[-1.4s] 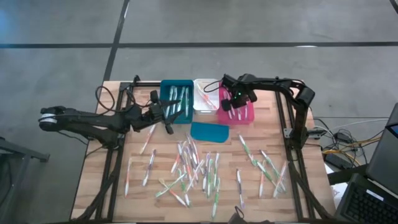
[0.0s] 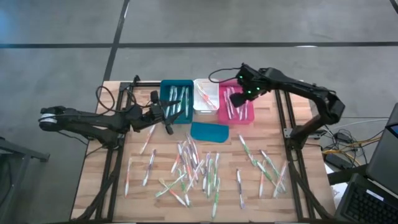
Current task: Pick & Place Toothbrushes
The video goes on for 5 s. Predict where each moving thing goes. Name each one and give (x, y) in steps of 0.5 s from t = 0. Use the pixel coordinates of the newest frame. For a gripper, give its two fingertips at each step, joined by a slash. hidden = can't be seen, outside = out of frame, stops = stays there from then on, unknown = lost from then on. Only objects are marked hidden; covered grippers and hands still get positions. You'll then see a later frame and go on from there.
robot's right gripper: (238, 103)/(243, 100) (242, 115)/(245, 113) (243, 138)/(245, 136) (265, 161)/(266, 160) (279, 166)/(279, 166) (283, 171)/(283, 171) (287, 172)/(286, 171) (293, 168)/(288, 165) (287, 171)/(283, 168) stops

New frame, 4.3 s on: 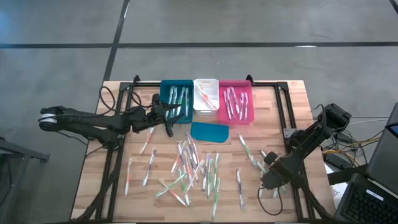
orange toothbrush: (280, 179) (280, 179) (280, 178) (279, 177) (278, 175) (275, 175) (273, 174) (262, 167) (252, 160) (249, 159) (249, 159)
robot's right gripper: (286, 173)/(284, 172) (286, 174)/(283, 171) (284, 172)/(280, 169) (283, 171)/(282, 169) (283, 170)/(283, 170) (283, 169)/(283, 169) (279, 164)/(279, 164) (264, 157)/(264, 156) (254, 151)/(254, 150) (254, 156)/(254, 156) (254, 157)/(254, 156)

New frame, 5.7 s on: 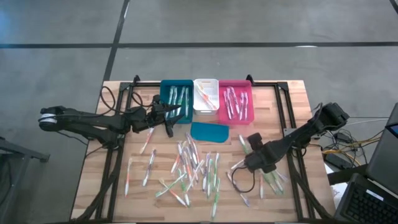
orange toothbrush: (248, 159) (247, 158) (246, 160) (241, 160) (219, 126) (209, 96) (203, 82) (199, 73) (199, 78) (202, 87) (204, 90)
robot's right gripper: (258, 155)/(255, 149) (255, 154)/(255, 153) (253, 155)/(253, 155) (247, 153)/(247, 153) (229, 123)/(229, 123) (219, 99)/(219, 99) (213, 86)/(213, 85) (208, 84)/(208, 84) (208, 91)/(208, 91) (211, 98)/(212, 98) (212, 100)/(213, 100)

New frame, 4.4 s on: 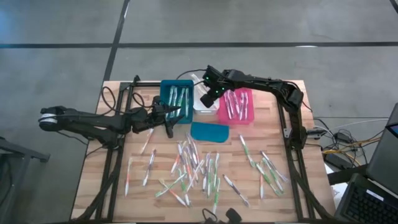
orange toothbrush: (201, 86) (203, 90) (205, 93) (207, 95) stops
robot's left gripper: (181, 107)/(184, 114) (181, 107)/(184, 114) (181, 107)/(184, 114) (181, 107)/(184, 115) (181, 107)/(184, 115) (186, 128)/(184, 138) (184, 139)/(183, 149) (183, 147)/(184, 157) (193, 162)/(187, 166) (184, 179)/(177, 181) (172, 179)/(165, 177)
robot's right gripper: (210, 97)/(210, 97) (212, 99)/(212, 99) (213, 103)/(213, 103) (212, 105)/(214, 103) (210, 104)/(215, 99) (213, 92)/(219, 86) (223, 87)/(227, 81) (225, 84)/(228, 78) (225, 83)/(227, 78) (224, 81)/(226, 77) (223, 79)/(225, 77)

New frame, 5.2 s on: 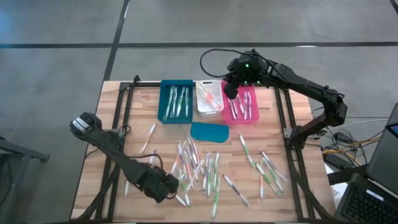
green toothbrush: (171, 185) (171, 185) (171, 185) (171, 185) (171, 185) (171, 184) (171, 187) (172, 152) (173, 108) (174, 74) (174, 80)
robot's left gripper: (173, 179)/(166, 174) (179, 181)/(174, 174) (181, 185)/(176, 179) (181, 185)/(176, 179) (181, 184)/(177, 179) (179, 179)/(178, 178) (177, 178)/(177, 177) (185, 149)/(184, 150) (183, 93)/(183, 94) (173, 70)/(174, 71) (173, 75)/(174, 76)
robot's right gripper: (223, 79)/(225, 77) (224, 81)/(226, 78) (223, 82)/(227, 78) (224, 83)/(227, 78) (224, 82)/(226, 79) (225, 82)/(227, 80) (225, 83)/(227, 81) (226, 86)/(228, 82) (227, 84)/(230, 80) (229, 75)/(231, 71) (235, 66)/(237, 63)

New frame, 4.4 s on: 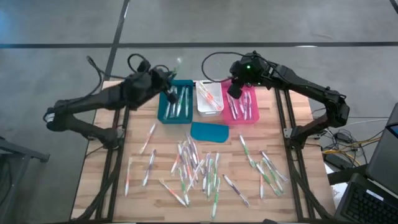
green toothbrush: (173, 72) (174, 79) (175, 86) (174, 92) (173, 97) (172, 99) stops
robot's left gripper: (173, 71)/(175, 72) (171, 73)/(172, 74) (172, 88)/(173, 89) (167, 98)/(168, 98) (167, 102)/(168, 102) (166, 103)/(168, 103) (166, 103)/(168, 103) (165, 102)/(168, 102) (165, 99)/(170, 99) (175, 99)/(180, 100) (181, 101)/(185, 104)
robot's right gripper: (229, 78)/(231, 74) (234, 67)/(236, 65) (236, 65)/(237, 61) (235, 66)/(238, 61) (235, 66)/(238, 61) (236, 65)/(237, 62) (235, 66)/(237, 62) (235, 68)/(238, 62) (235, 68)/(238, 61) (236, 68)/(238, 63) (237, 69)/(238, 66)

